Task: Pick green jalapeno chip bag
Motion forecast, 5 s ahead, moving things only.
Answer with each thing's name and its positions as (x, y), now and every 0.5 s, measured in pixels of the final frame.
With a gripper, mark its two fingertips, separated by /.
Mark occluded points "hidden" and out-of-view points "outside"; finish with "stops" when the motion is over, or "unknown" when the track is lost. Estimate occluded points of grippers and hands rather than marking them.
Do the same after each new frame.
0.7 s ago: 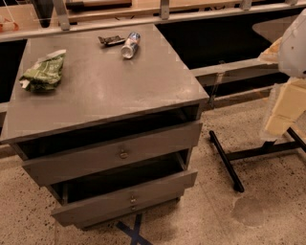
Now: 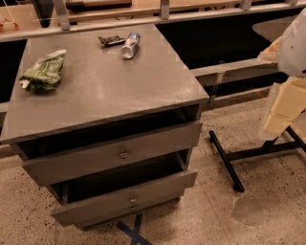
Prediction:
robot gripper: (264, 137)/(259, 58) (255, 128)/(257, 52) (231, 112)/(240, 43) (200, 94)/(216, 32) (169, 76)/(191, 21) (159, 79)/(181, 28) (148, 83)/(171, 36) (135, 87)/(157, 43) (113, 90)/(134, 46) (93, 90)/(114, 46) (77, 92)/(100, 48)

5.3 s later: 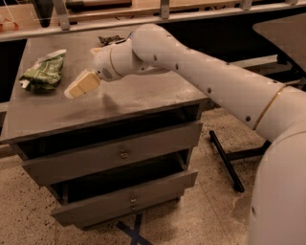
green jalapeno chip bag: (44, 72) (44, 72) (44, 72) (44, 72) (44, 72) (37, 74) (37, 71) (40, 67) (41, 61) (50, 54) (53, 53)
robot gripper: (67, 95)/(92, 50) (56, 96)/(82, 54) (45, 95)/(71, 56) (41, 96)/(66, 58) (36, 97)/(62, 60) (40, 88)/(50, 73) (44, 80)/(48, 74) (49, 71)/(51, 67) (52, 59)/(56, 55) (55, 45)/(59, 41) (59, 39)/(62, 35)

